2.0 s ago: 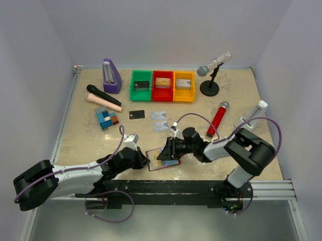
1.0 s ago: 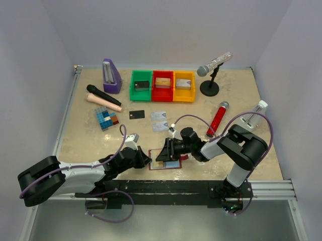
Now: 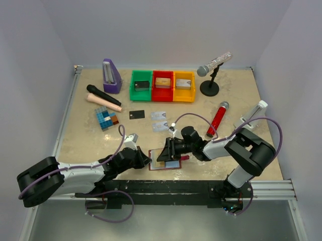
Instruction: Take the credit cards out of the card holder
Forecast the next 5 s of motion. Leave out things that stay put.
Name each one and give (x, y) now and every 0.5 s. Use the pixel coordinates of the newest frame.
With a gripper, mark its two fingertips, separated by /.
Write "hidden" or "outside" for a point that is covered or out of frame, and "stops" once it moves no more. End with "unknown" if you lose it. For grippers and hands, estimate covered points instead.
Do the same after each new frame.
red card holder: (165, 159) (165, 159) (165, 159) (165, 159) (164, 159) (164, 159) (164, 159) (161, 160) (160, 160) stops
gold credit card: (160, 159) (162, 158) (162, 158) (164, 158) (164, 158) (164, 158) (164, 158) (166, 157) (167, 155) (168, 153) (163, 153)
robot's left gripper: (151, 160)/(151, 160) (151, 159)/(151, 159) (151, 159)/(151, 159) (151, 159)/(151, 159) (151, 159)/(151, 159) (150, 159)/(150, 159) (150, 159)/(150, 159) (147, 159)/(147, 159) (142, 158)/(149, 157) (149, 149)/(154, 151) (156, 151)/(158, 156)
robot's right gripper: (157, 160)/(160, 161) (158, 160)/(161, 160) (159, 159)/(161, 159) (161, 159)/(163, 159) (162, 159)/(163, 159) (162, 158)/(164, 158) (164, 158)/(164, 158) (169, 159)/(169, 159) (175, 157)/(175, 157) (171, 155)/(171, 155) (166, 155)/(166, 155)

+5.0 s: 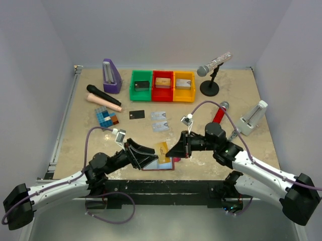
gold credit card: (163, 153) (160, 155) (162, 168) (165, 176) (165, 177) (166, 177) (166, 177) (167, 174) (171, 146) (176, 119) (177, 116)
robot's left gripper: (156, 151)/(158, 156) (159, 154)/(159, 155) (160, 164)/(160, 164) (165, 175)/(165, 175) (165, 176)/(165, 176) (166, 175)/(166, 175) (166, 175)/(166, 175) (163, 169)/(164, 176) (142, 146)/(149, 153) (133, 150)/(142, 154) (133, 151)/(143, 155)
robot's right gripper: (166, 155)/(166, 155) (163, 157)/(163, 157) (170, 157)/(174, 148) (177, 162)/(179, 154) (173, 167)/(174, 162) (169, 169)/(170, 165) (169, 168)/(169, 166) (171, 166)/(171, 166) (185, 126)/(185, 126) (182, 109)/(182, 109) (181, 110)/(181, 110)

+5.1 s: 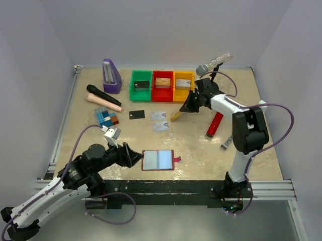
robot's left gripper: (134, 151)/(143, 155) (134, 151)/(144, 155) (134, 152)/(144, 155) (135, 152)/(144, 155) (135, 155)/(146, 155) (135, 155)/(146, 153) (142, 156)/(152, 155) (149, 159)/(159, 160) (152, 160)/(163, 161) (157, 160)/(165, 162) (160, 160)/(161, 160)
robot's right gripper: (181, 110)/(181, 110) (182, 111)/(182, 111) (182, 110)/(184, 112) (187, 119)/(192, 121) (179, 148)/(187, 148) (179, 156)/(184, 156) (179, 155)/(179, 155) (174, 155)/(174, 155) (172, 156)/(172, 156) stops

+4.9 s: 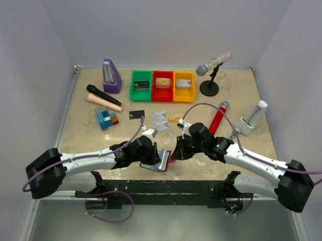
robot's left gripper: (160, 160)/(161, 160) (157, 158)/(163, 159) (146, 158)/(159, 159) (141, 161)/(156, 161) (145, 162)/(157, 163) (151, 160)/(161, 161) (157, 161)/(167, 163) (155, 156)/(165, 158) (145, 152)/(158, 153) (151, 154)/(166, 157) (155, 156)/(168, 159)
robot's right gripper: (172, 157)/(172, 157) (172, 157)/(172, 157) (173, 158)/(173, 158) (175, 160)/(175, 160) (174, 160)/(174, 160) (174, 160)/(174, 160) (174, 160)/(174, 160) (176, 160)/(176, 160) (178, 156)/(178, 156) (177, 156)/(177, 156) (174, 156)/(174, 156)

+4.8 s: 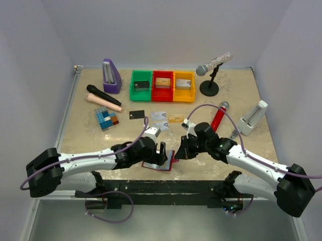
robot's left gripper: (154, 154)/(167, 158) (156, 156)/(168, 160) (156, 156)/(167, 159) (149, 153)/(161, 155) (148, 152)/(159, 153) (150, 151)/(152, 151) (151, 153)/(151, 153) (149, 156)/(149, 156) (150, 156)/(150, 156) (147, 158)/(147, 158) (146, 159)/(146, 159)
robot's right gripper: (175, 157)/(175, 157) (174, 156)/(174, 156) (174, 156)/(174, 156) (174, 156)/(174, 156) (177, 156)/(184, 155) (171, 150)/(175, 149) (159, 155)/(162, 155) (157, 158)/(160, 159) (155, 158)/(159, 158) stops

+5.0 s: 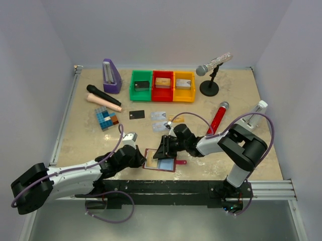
gold credit card: (152, 159) (151, 159) (152, 159) (152, 159) (154, 159) (155, 159) (156, 160) (156, 160) (157, 160) (160, 159) (164, 156)
robot's right gripper: (153, 157)/(157, 158) (152, 156)/(155, 158) (150, 157)/(153, 158) (150, 157)/(153, 158) (152, 158)/(155, 159) (153, 158)/(156, 159) (155, 159)/(157, 160) (157, 160)/(158, 160) (158, 160)/(158, 160) (161, 159)/(161, 159) (168, 157)/(168, 157)

